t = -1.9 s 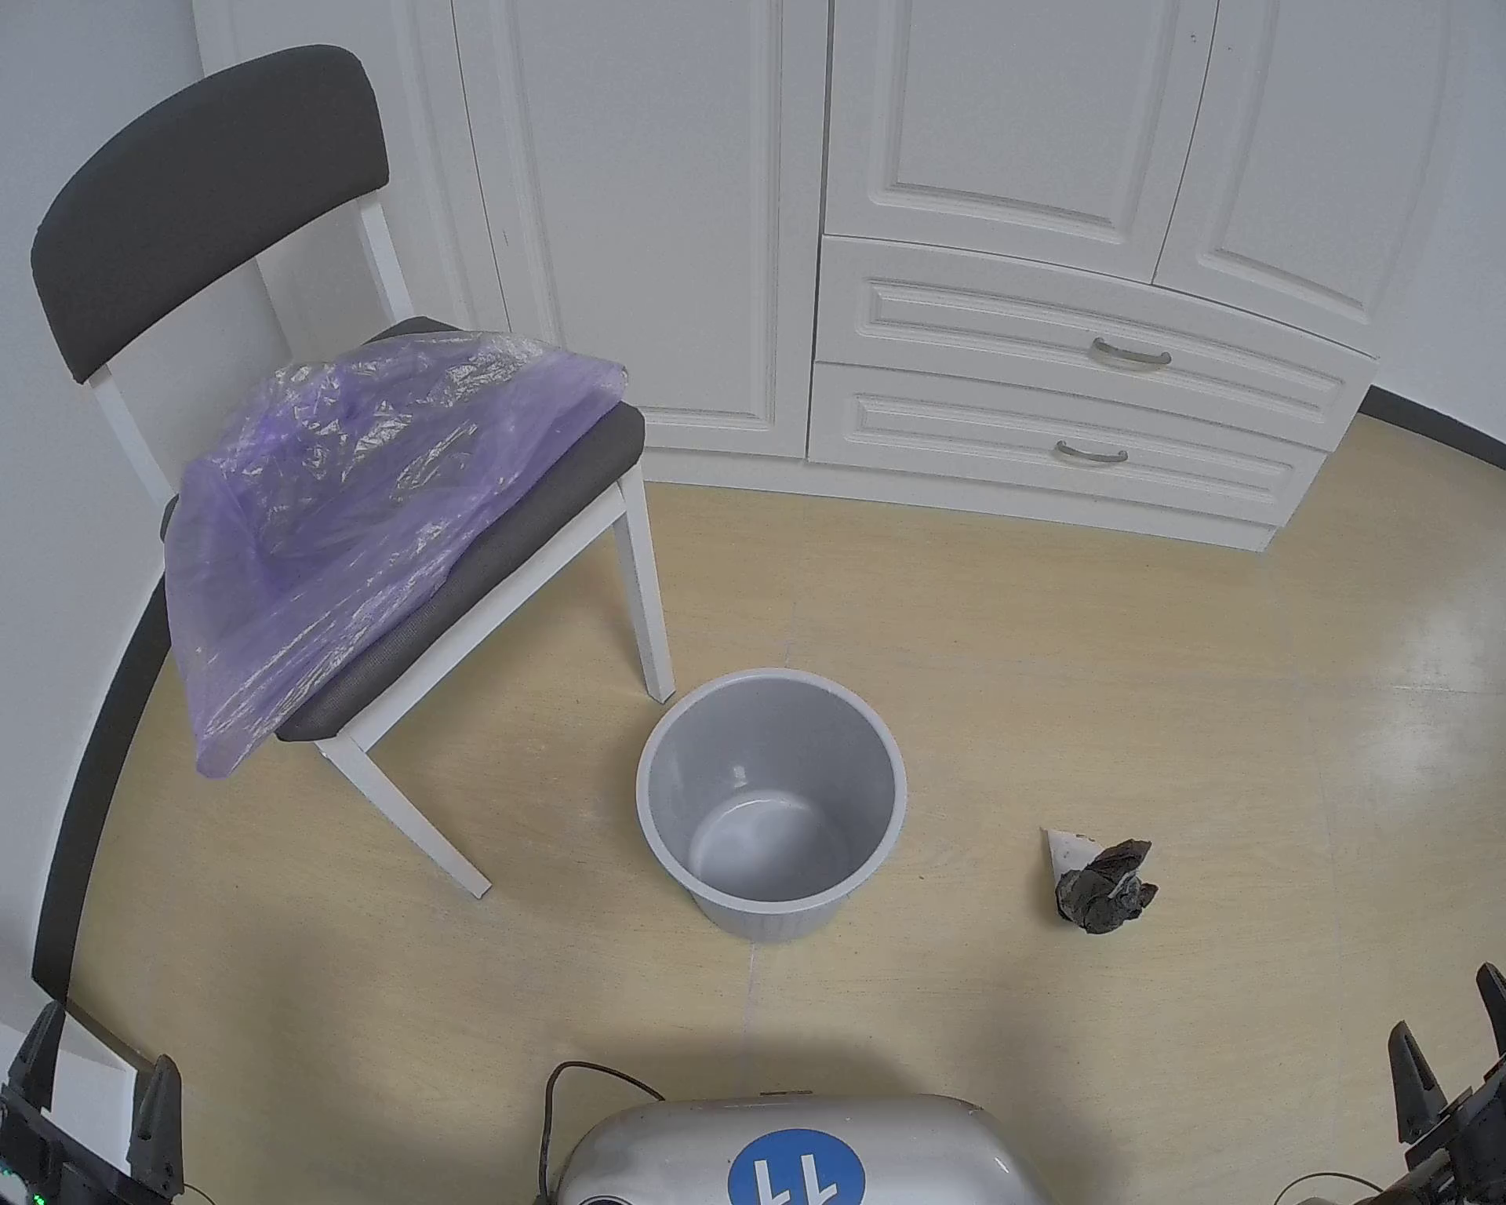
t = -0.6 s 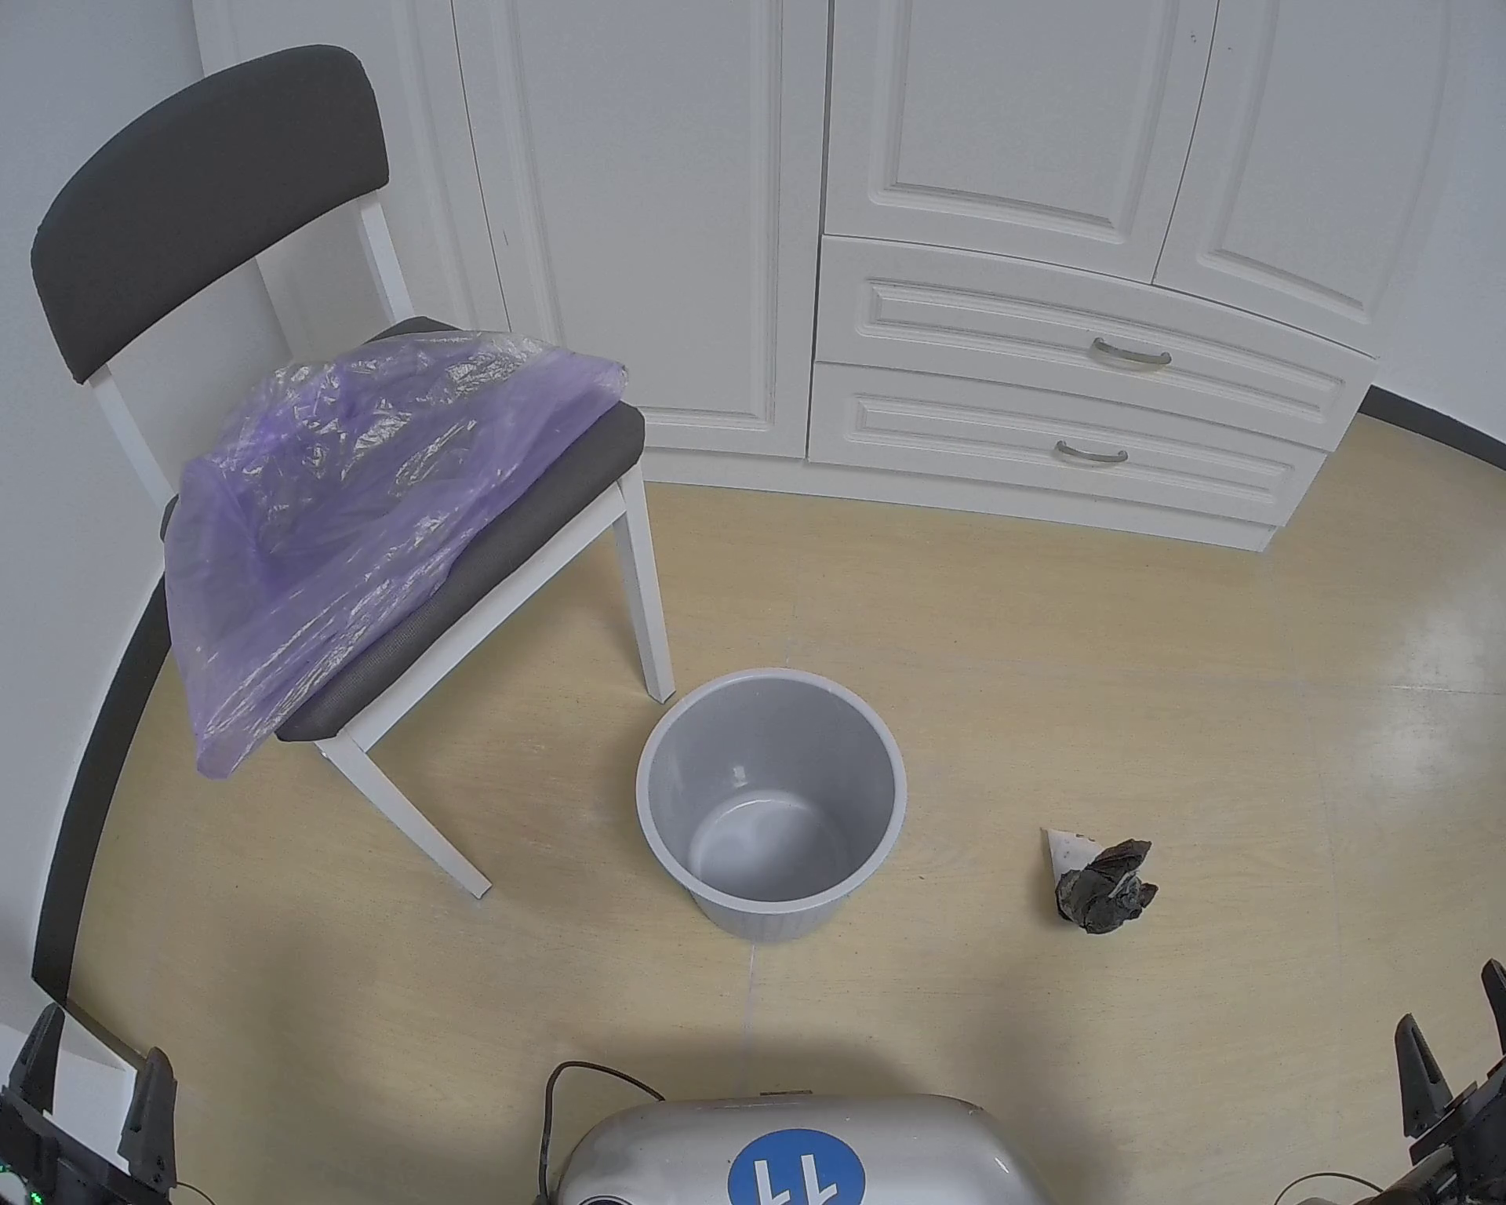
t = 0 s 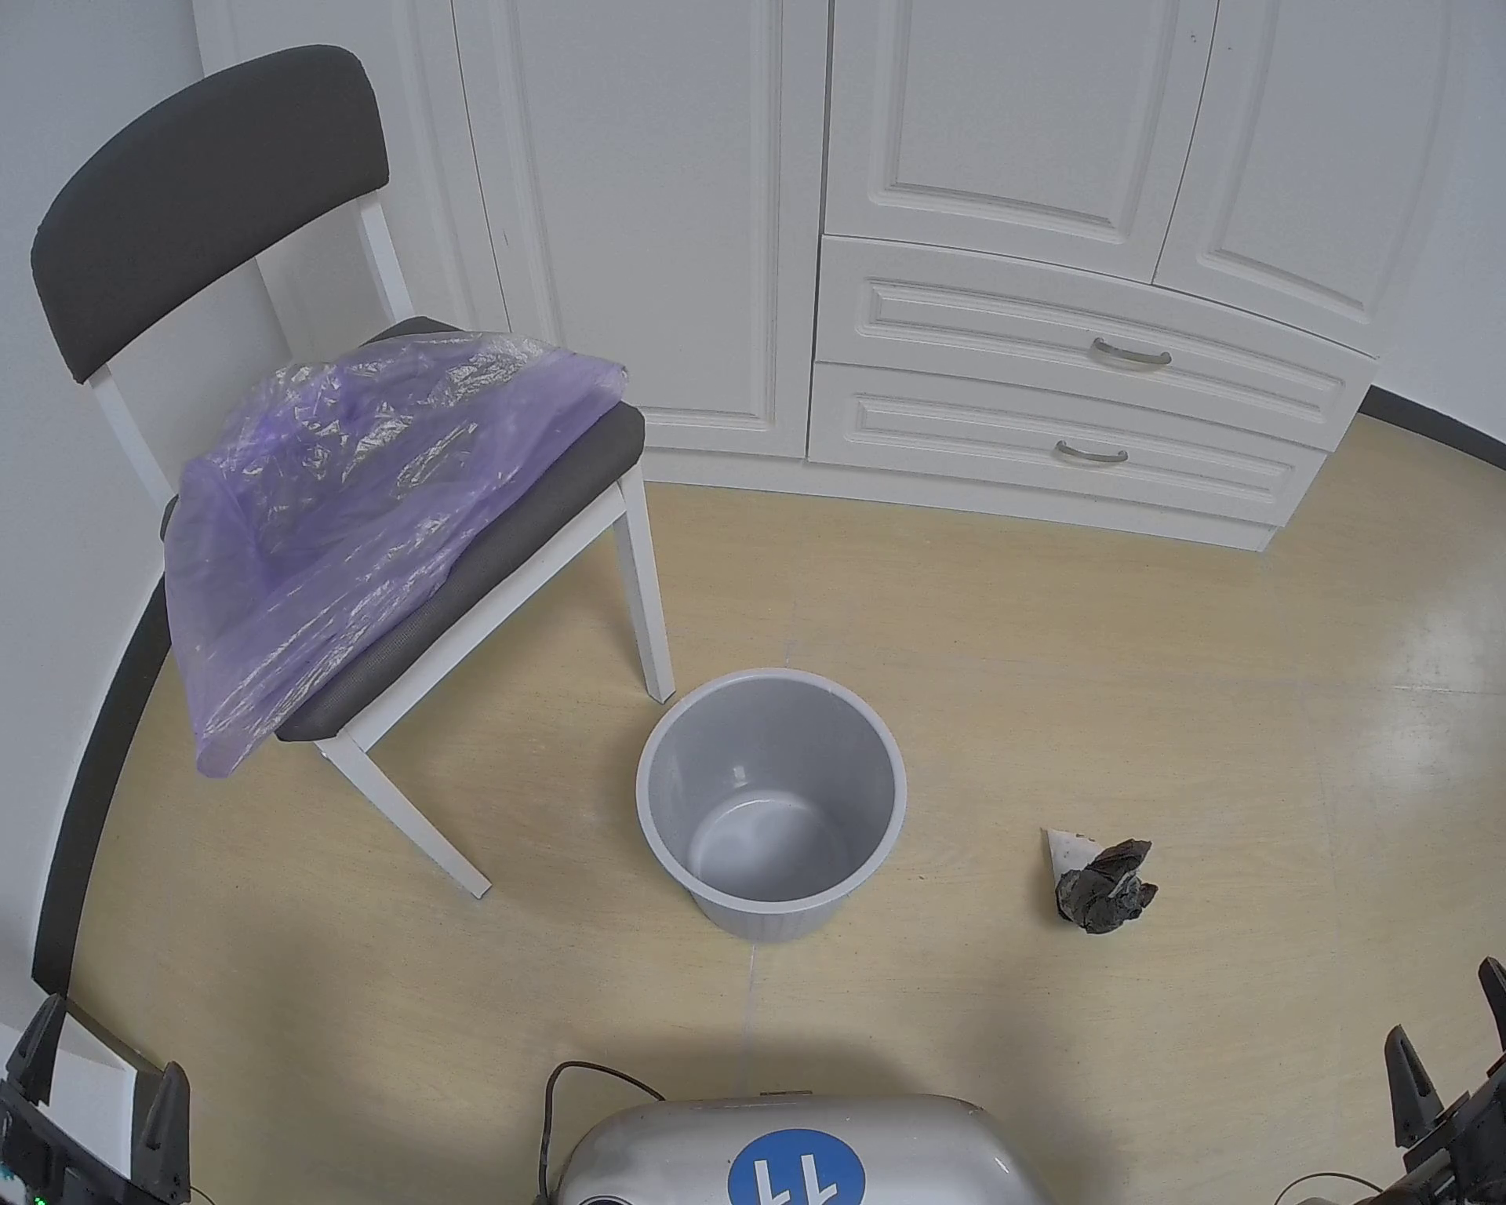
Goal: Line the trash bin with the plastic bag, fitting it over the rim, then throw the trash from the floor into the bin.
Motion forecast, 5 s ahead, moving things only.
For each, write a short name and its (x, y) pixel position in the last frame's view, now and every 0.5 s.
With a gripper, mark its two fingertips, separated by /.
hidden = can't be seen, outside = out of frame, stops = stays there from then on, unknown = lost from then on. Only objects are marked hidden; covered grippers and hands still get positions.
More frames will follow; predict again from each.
robot's left gripper: (61, 1001)/(173, 1063) (20, 969)/(93, 999) outside/(92, 938) (12, 769)/(129, 826) (69, 739)/(184, 807) (107, 696)/(219, 749) (101, 662)/(205, 697) (57, 632)/(150, 643) (100, 659)/(189, 659) (77, 649)/(159, 643) (71, 641)/(149, 619)
robot's right gripper: (1396, 1032)/(1482, 967) (1458, 976)/outside (1494, 832)/outside (1465, 645)/outside (1414, 661)/(1490, 658) (1402, 671)/(1481, 667) (1400, 654)/(1479, 652) (1383, 662)/(1462, 657) stops

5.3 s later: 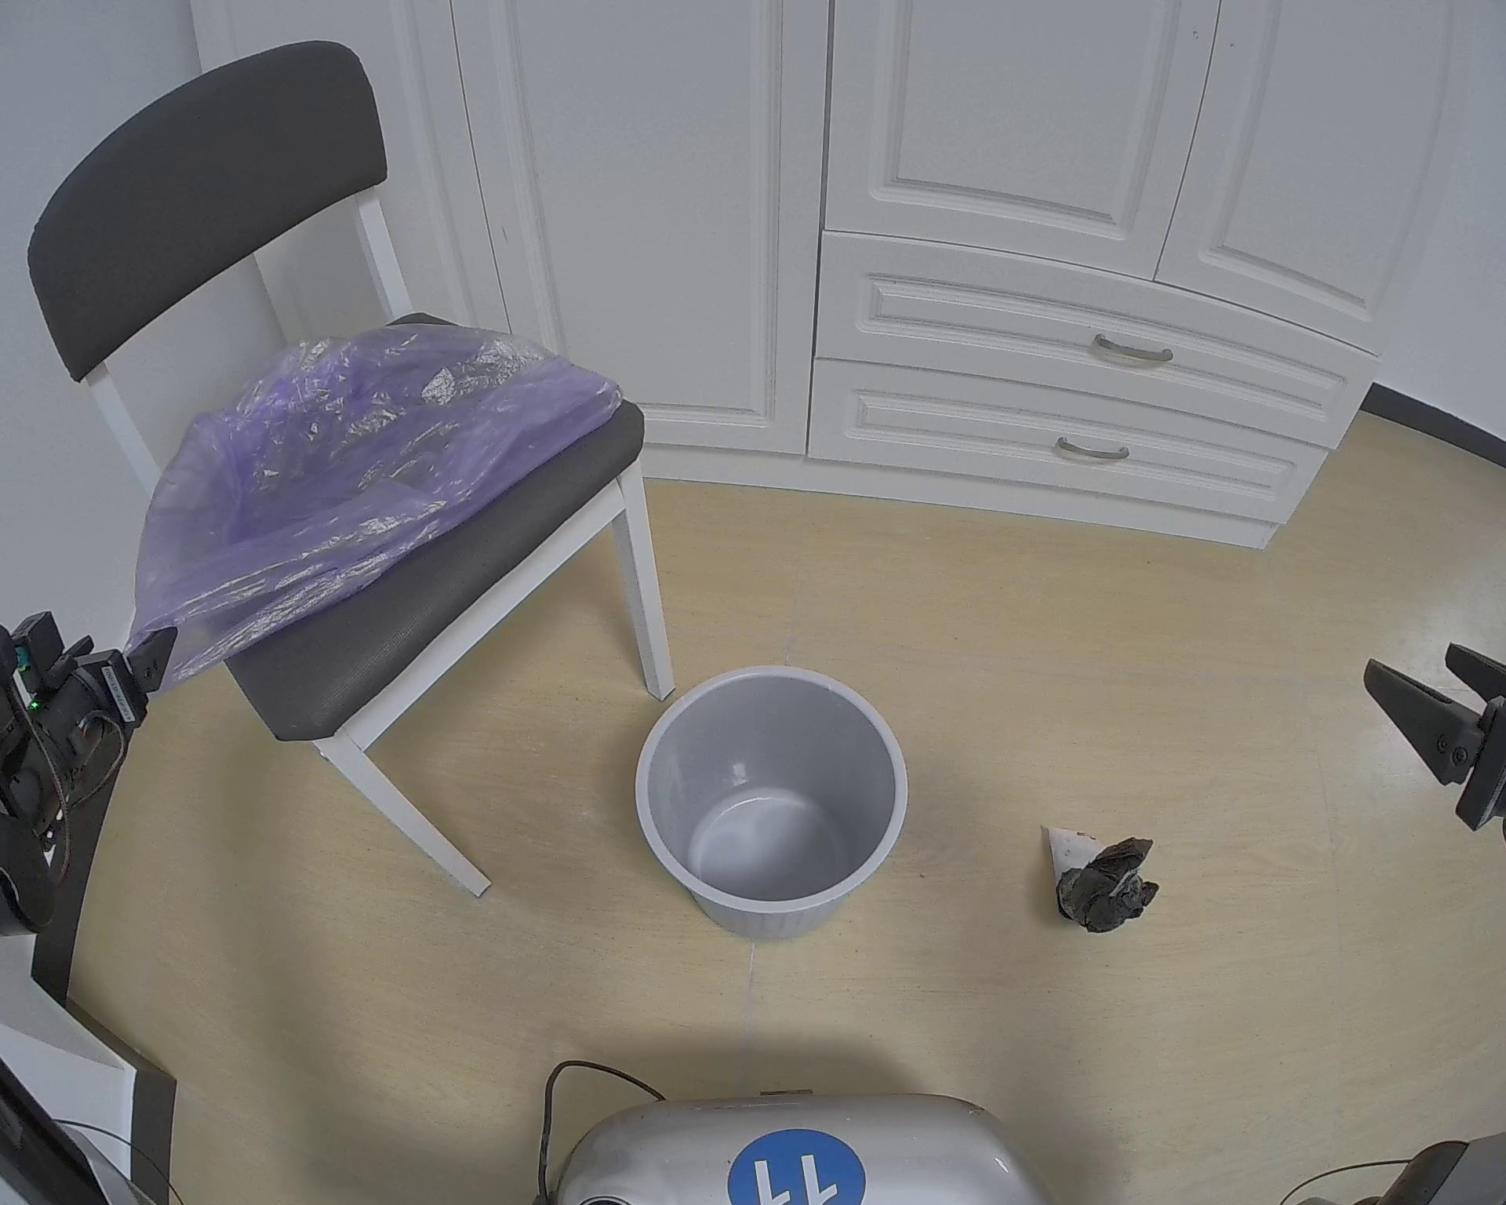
purple plastic bag: (353, 485) (351, 487) (348, 489) (365, 486) (382, 482) (395, 510) (407, 561) (402, 635) (384, 712) (338, 793) (282, 862)
robot's left gripper: (86, 645)/(165, 625) (125, 641)/(131, 640) (117, 614)/(121, 613) (149, 587)/(153, 586) (165, 565)/(170, 565) (191, 567)/(195, 567) (213, 628)/(218, 629) (169, 668)/(174, 669) (93, 668)/(98, 670) (3, 712)/(8, 715) outside/(2, 799)
robot's right gripper: (1375, 671)/(1451, 655) (1384, 668)/(1458, 651) (1410, 637)/(1482, 631) (1401, 610)/(1479, 612) (1399, 618)/(1478, 611) (1406, 619)/(1486, 604) (1386, 592)/(1465, 575) (1332, 673)/(1419, 639) (1324, 700)/(1410, 679) (1334, 708)/(1415, 684) (1377, 681)/(1445, 660)

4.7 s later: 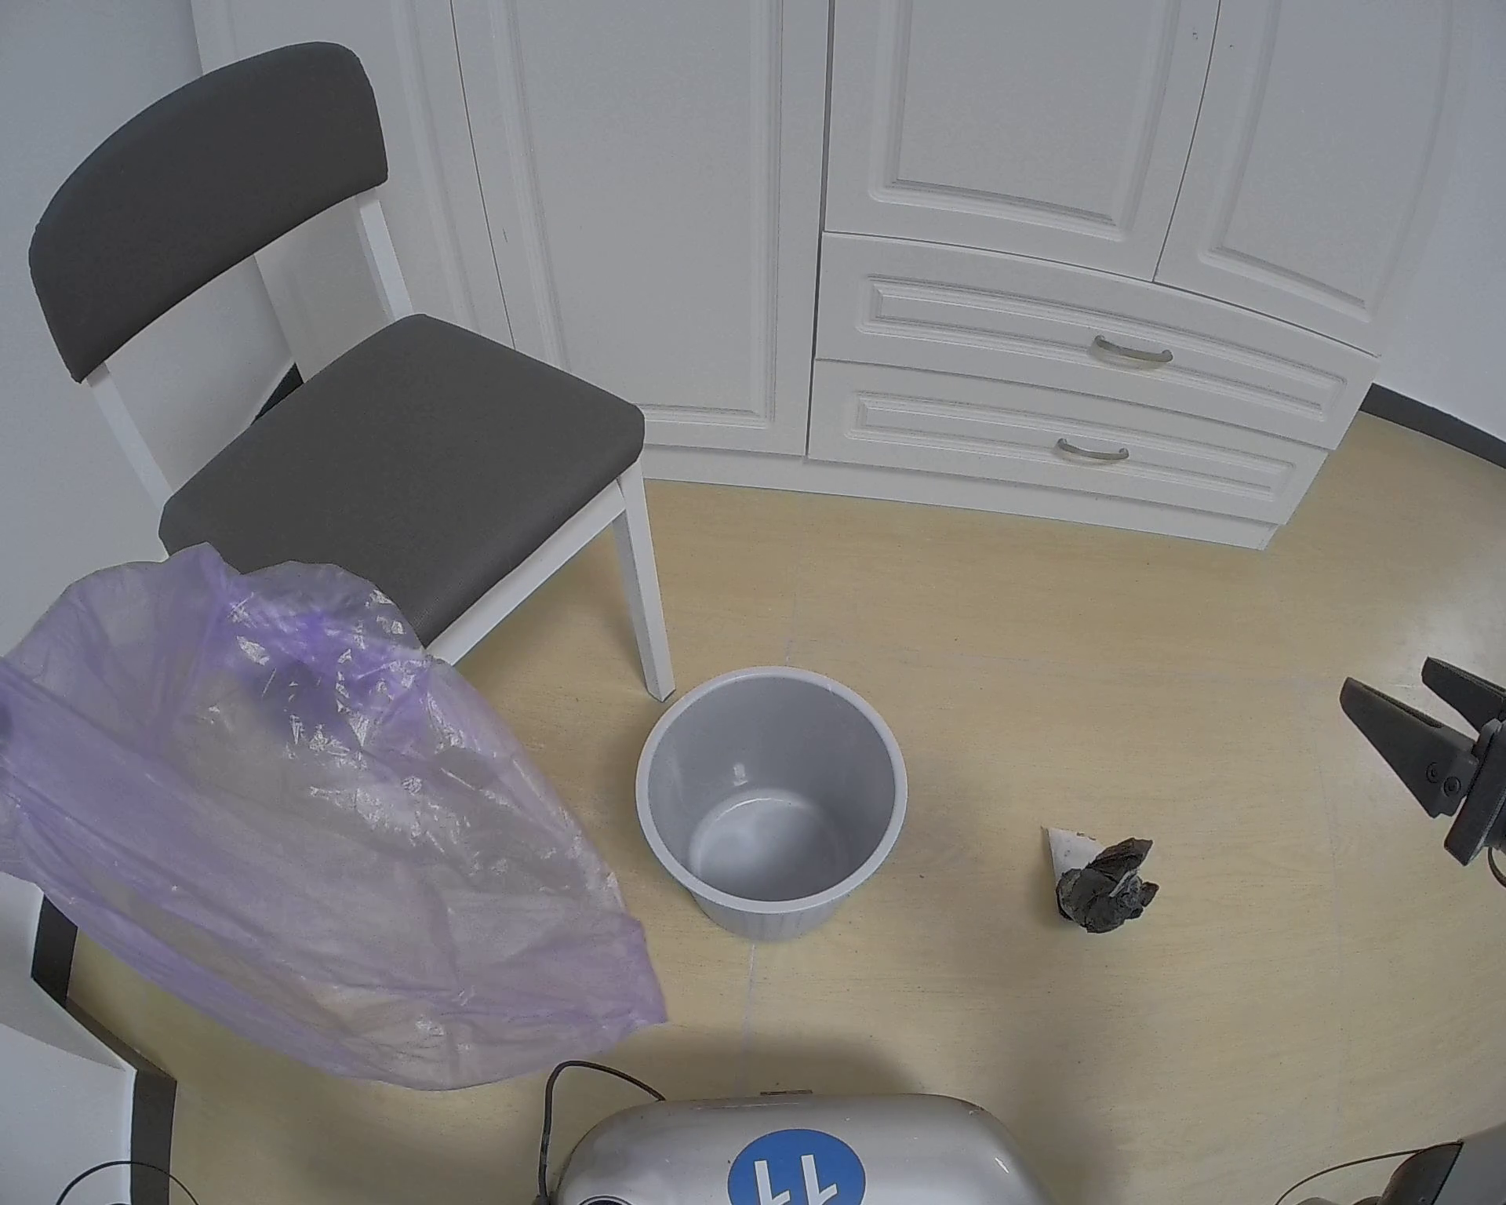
purple plastic bag: (313, 828) (261, 884) (184, 944) (125, 913) (168, 782) (252, 632) (315, 547) (374, 485) (386, 465) (362, 452) (374, 424)
robot's left gripper: outside/(3, 711) outside outside outside outside (79, 292)/(85, 292) (206, 122)/(214, 120) (294, 80)/(303, 77) (310, 68)/(319, 65) (284, 55)/(294, 51) (257, 42)/(267, 37)
robot's right gripper: (1353, 690)/(1429, 669) (1381, 703)/(1446, 672) (1409, 689)/(1460, 655) (1323, 688)/(1388, 647) (1056, 927)/(1170, 833) (865, 1077)/(1014, 952) (758, 1188)/(917, 1057) (488, 1194)/(680, 1096) (387, 1026)/(566, 998) (403, 877)/(567, 890) (502, 740)/(657, 781)

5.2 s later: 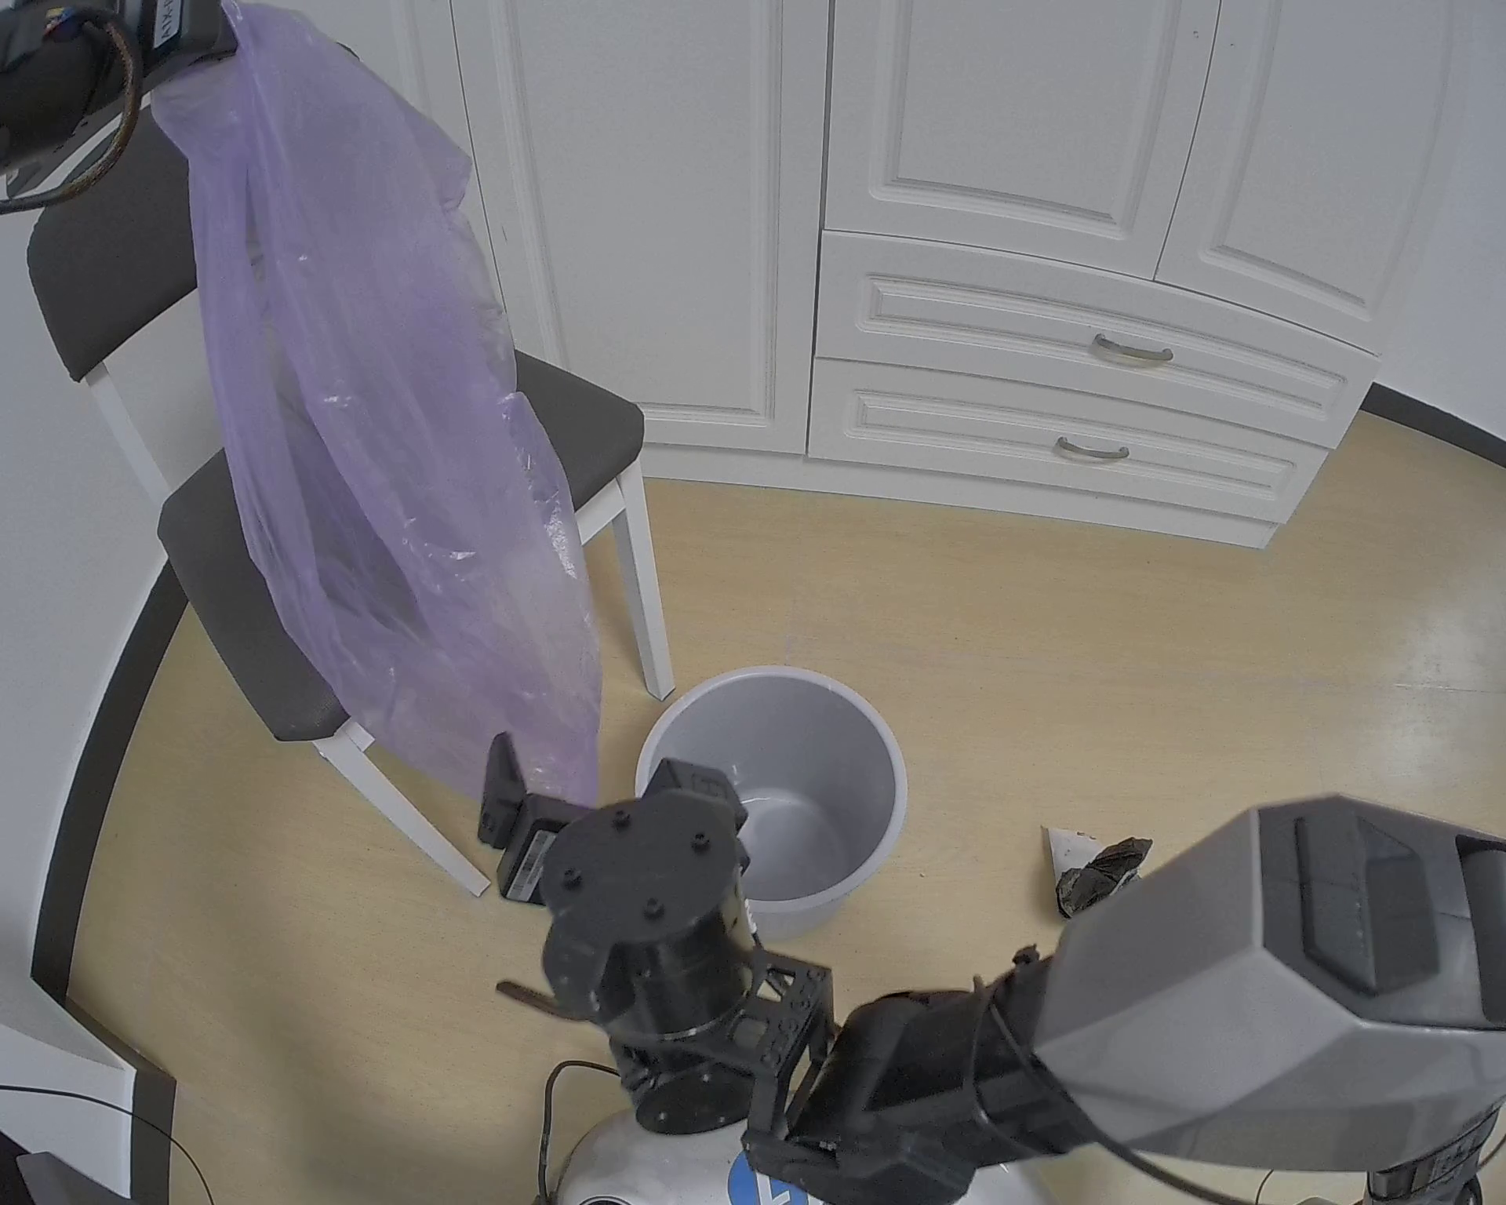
purple plastic bag: (386, 412) (367, 435) (358, 420) (376, 395) (373, 395) (490, 505) (652, 653) (813, 802) (767, 836) (739, 868) (754, 890)
robot's left gripper: (250, 43)/(260, 37) (248, 26)/(258, 20) (246, 18)/(256, 12) (225, 18)/(234, 11) (223, 26)/(232, 19) (222, 55)/(231, 48) (250, 393)/(260, 391) (337, 763)/(346, 767) (289, 806)/(296, 808) (276, 794)/(283, 795) (320, 831)/(328, 832)
robot's right gripper: (503, 747)/(663, 786) (471, 767)/(630, 799) (549, 685)/(695, 731) (615, 657)/(746, 709) (609, 687)/(730, 731) (659, 661)/(666, 664) (924, 506)/(931, 509) (1212, 542)/(1218, 543) (1234, 676)/(1240, 673) (1220, 717)/(1226, 714) (1211, 739)/(1218, 735)

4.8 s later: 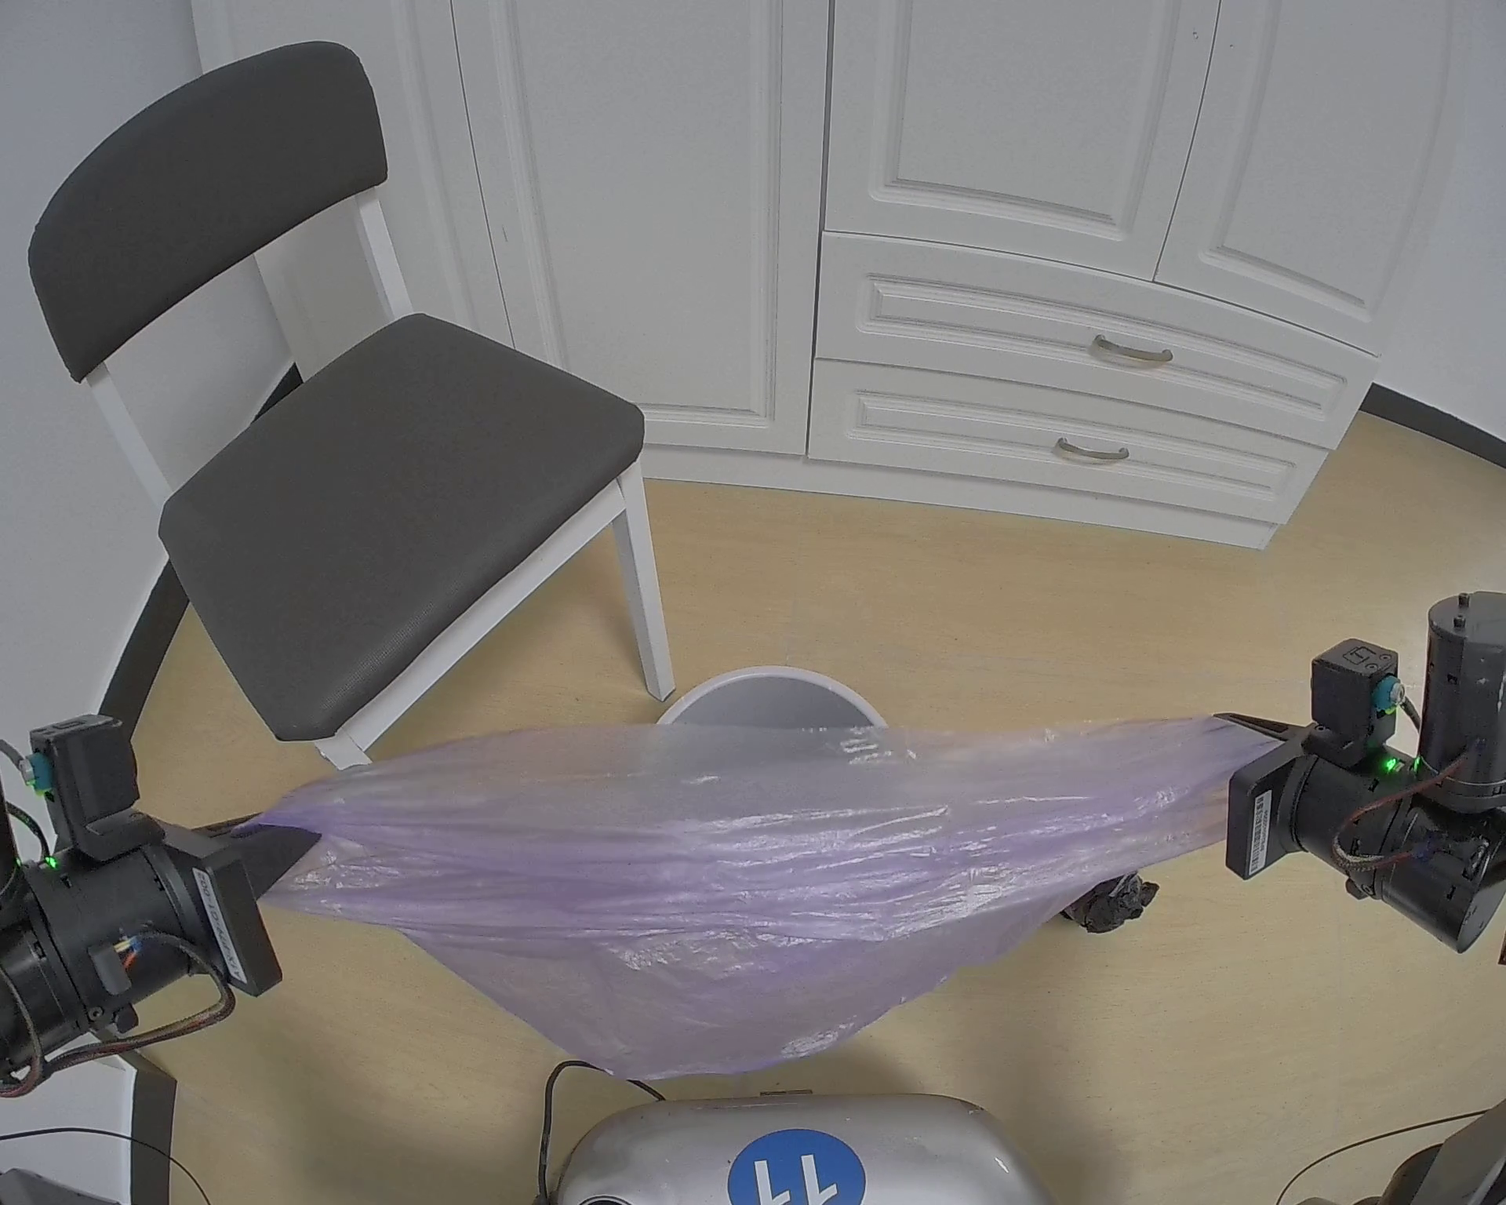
purple plastic bag: (748, 880) (765, 911) (766, 904) (784, 869) (817, 822) (854, 780) (833, 792) (802, 808) (787, 789) (781, 786) (775, 793)
robot's left gripper: (306, 816)/(313, 818) (331, 845)/(339, 847) (326, 849)/(334, 850) (358, 768)/(366, 769) (501, 595)/(509, 594) (684, 585)/(694, 583) (761, 610)/(770, 607) (761, 626)/(770, 624) (752, 631)/(760, 629) (754, 667)/(761, 665) (775, 710)/(782, 707)
robot's right gripper: (1213, 730)/(1220, 726) (1205, 752)/(1212, 749) (1223, 757)/(1229, 753) (1197, 727)/(1203, 723) (1117, 563)/(1124, 560) (965, 652)/(974, 647) (860, 717)/(869, 712) (829, 700)/(837, 696) (824, 650)/(832, 647) (828, 672)/(835, 670) (829, 685)/(835, 683)

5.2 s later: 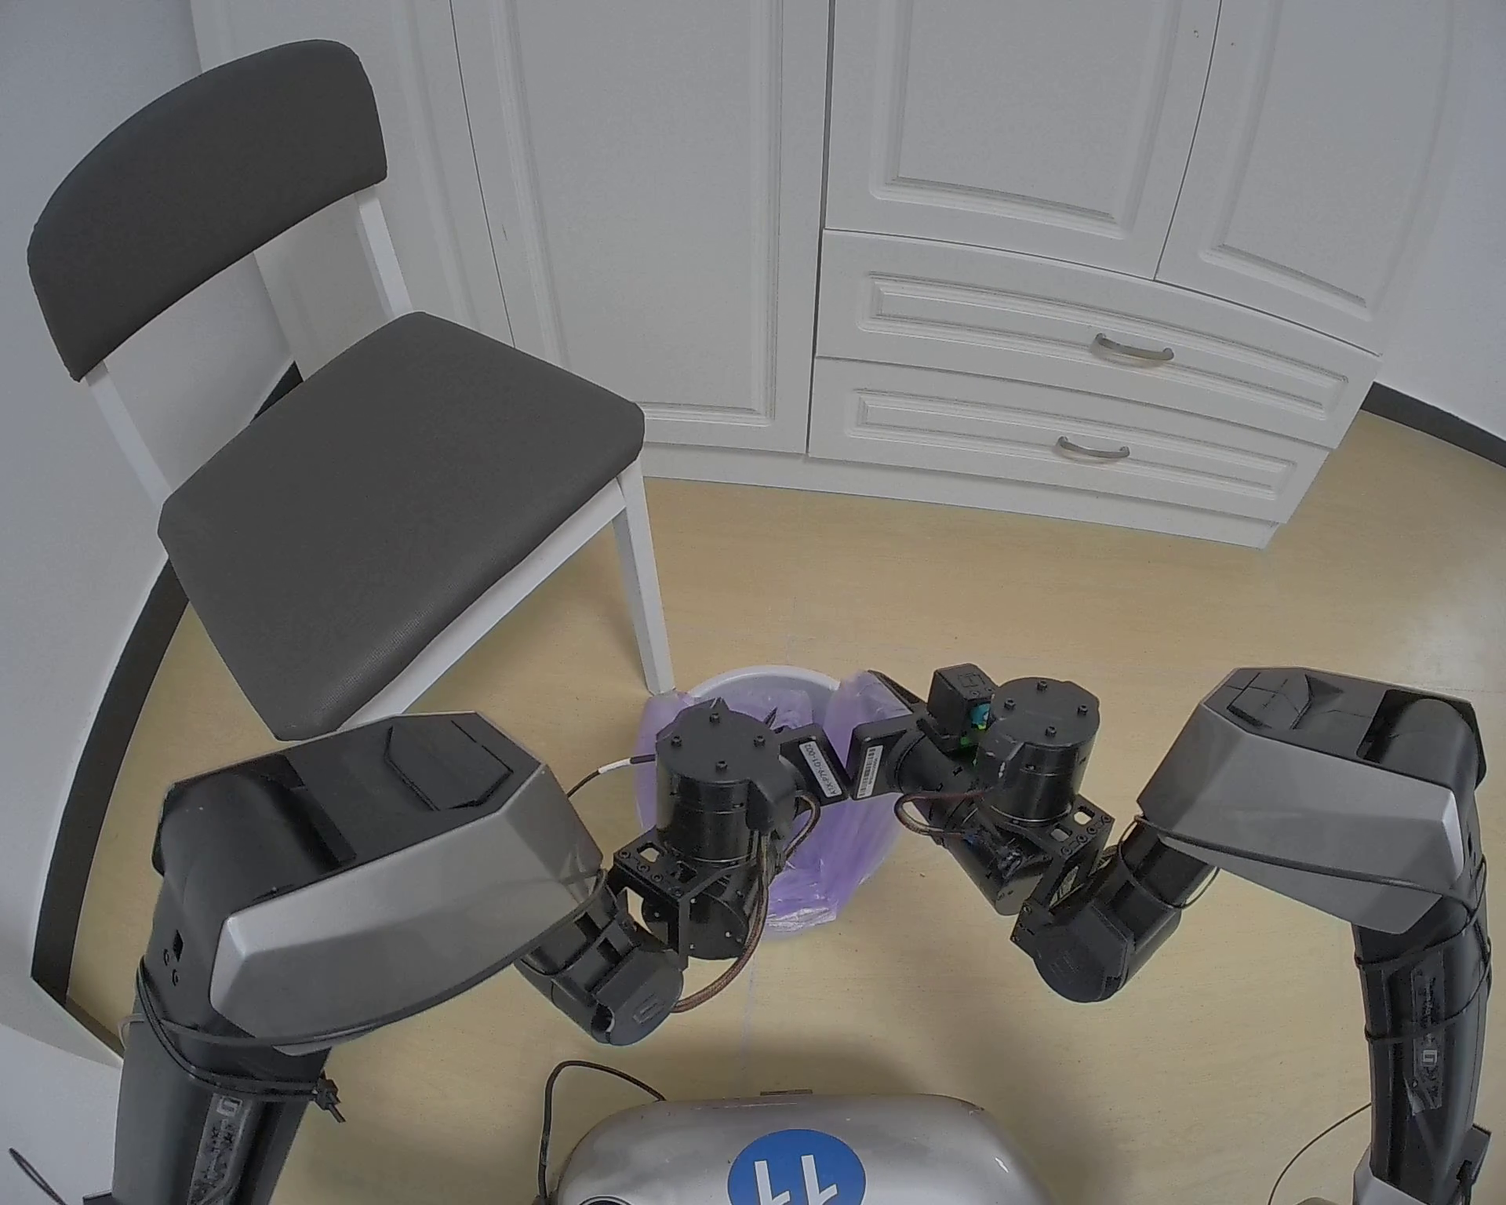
purple plastic bag: (772, 796) (785, 786) (793, 777) (798, 770) (804, 762) (795, 769) (784, 780) (779, 790) (783, 796) (789, 816) (791, 840)
robot's left gripper: (791, 716)/(797, 714) (853, 722)/(859, 720) (876, 717)/(882, 715) (770, 691)/(776, 689) (677, 653)/(682, 651) (577, 694)/(583, 694) (529, 721)/(535, 721) (512, 720)/(517, 720) (514, 740)/(520, 741) (499, 816)/(505, 818) (500, 882)/(506, 885)
robot's right gripper: (845, 684)/(851, 683) (880, 638)/(886, 637) (911, 614)/(917, 614) (913, 618)/(919, 617) (930, 623)/(936, 622) (1000, 656)/(1005, 654) (1021, 721)/(1026, 719) (1026, 762)/(1030, 760) (1031, 763)/(1035, 760) (1045, 808)/(1049, 804) (1062, 858)/(1065, 853)

